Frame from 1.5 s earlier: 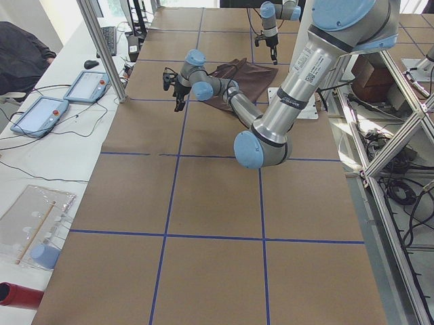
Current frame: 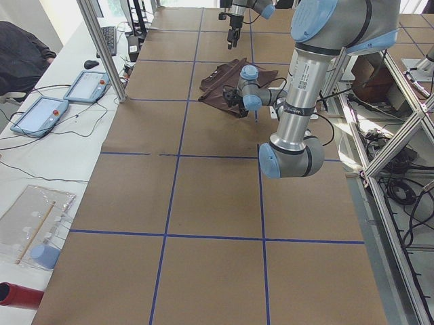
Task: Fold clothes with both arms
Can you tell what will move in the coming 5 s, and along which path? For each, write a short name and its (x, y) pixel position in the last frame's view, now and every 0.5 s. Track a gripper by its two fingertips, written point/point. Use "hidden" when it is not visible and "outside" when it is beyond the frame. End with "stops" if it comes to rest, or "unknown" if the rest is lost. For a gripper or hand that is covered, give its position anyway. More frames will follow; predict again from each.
dark brown T-shirt: (237, 85) (228, 91) (220, 98) (212, 103) (205, 104) (199, 106) (195, 106) stops
robot's left gripper: (240, 116)/(235, 107) (235, 108)/(235, 108) (209, 115)/(209, 115) (169, 118)/(169, 118) (155, 115)/(155, 112) (151, 118)/(152, 106) (162, 121)/(165, 108) (169, 120)/(173, 107) stops
robot's right gripper: (229, 49)/(234, 47) (229, 49)/(233, 47) (228, 49)/(233, 47) (227, 49)/(232, 47) (224, 52)/(229, 50) (221, 60)/(226, 56) (219, 75)/(222, 68) (227, 90)/(228, 81) (231, 98)/(231, 87) (233, 97)/(232, 85) (231, 93)/(230, 81)

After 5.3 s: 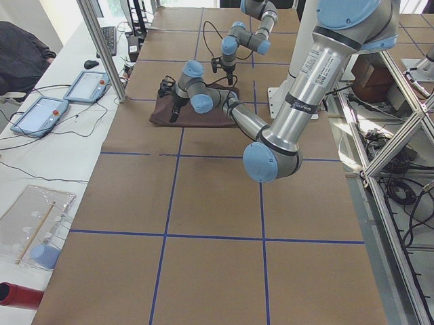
robot's left gripper: (171, 122)/(174, 109) (171, 120)/(175, 106) (172, 120)/(175, 107) (172, 121)/(175, 108) (171, 121)/(175, 108) (171, 121)/(175, 107) (172, 120)/(175, 106) (191, 120)/(191, 106) (231, 125)/(225, 112) (241, 126)/(234, 115) (240, 126)/(235, 117)
robot's right gripper: (230, 85)/(229, 73) (223, 75)/(221, 63) (207, 83)/(206, 72) (202, 91)/(201, 80) (204, 93)/(203, 82) (204, 92)/(203, 81) (202, 84)/(201, 73) (203, 75)/(203, 65) (206, 73)/(207, 65) stops

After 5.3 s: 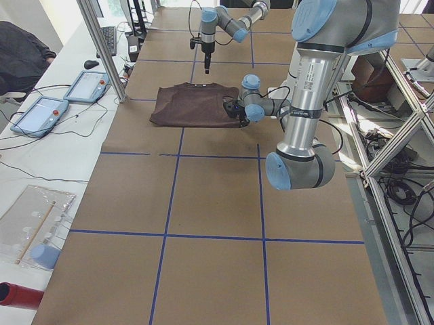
dark brown T-shirt: (195, 106) (195, 106) (195, 106) (196, 106) (196, 106) (196, 106) (196, 106) (196, 105) (197, 104) (203, 102) (216, 101)
robot's left gripper: (240, 127)/(235, 118) (238, 124)/(237, 121) (238, 120)/(238, 120) (239, 118)/(239, 118) (239, 117)/(239, 117) (239, 117)/(238, 116) (238, 117)/(238, 117) (238, 117)/(238, 117) (238, 117)/(238, 116) (244, 109)/(244, 109) (260, 101)/(260, 101)
robot's right gripper: (207, 73)/(208, 66) (207, 73)/(208, 66) (208, 74)/(210, 67) (217, 85)/(223, 78) (226, 91)/(233, 84) (227, 93)/(235, 85) (228, 93)/(234, 87) (229, 92)/(232, 89) (229, 90)/(229, 90) (232, 83)/(232, 83) (245, 77)/(245, 77)

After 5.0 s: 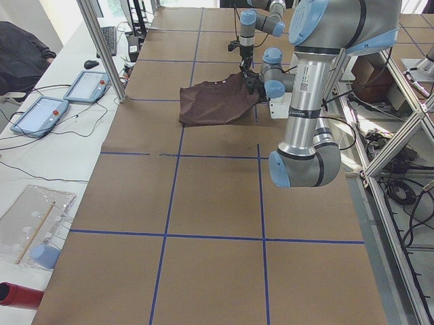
dark brown T-shirt: (217, 101) (212, 102) (207, 103) (203, 104) (202, 105) (196, 104) stops
robot's left gripper: (261, 101)/(260, 100) (247, 94)/(247, 93) (225, 95)/(225, 95) (209, 98)/(209, 98) (196, 100)/(196, 100) (166, 110)/(165, 107) (148, 119)/(147, 105) (150, 124)/(153, 110) (147, 152)/(157, 137) (156, 201)/(174, 186) (170, 231)/(185, 212)
robot's right gripper: (245, 77)/(246, 77) (230, 74)/(230, 74) (211, 74)/(211, 74) (201, 77)/(201, 77) (194, 80)/(195, 80) (173, 79)/(178, 76) (164, 72)/(172, 66) (166, 48)/(171, 41) (183, 21)/(185, 15) (206, 10)/(206, 5) (213, 9)/(213, 4)

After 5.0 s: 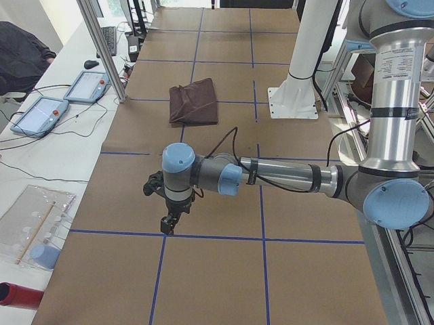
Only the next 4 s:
robot's left gripper: (171, 233)/(186, 214) (179, 236)/(191, 215) (180, 234)/(192, 213) stops
robot's right gripper: (213, 9)/(214, 4) (214, 7)/(215, 2) (216, 5)/(217, 1) (214, 1)/outside stops

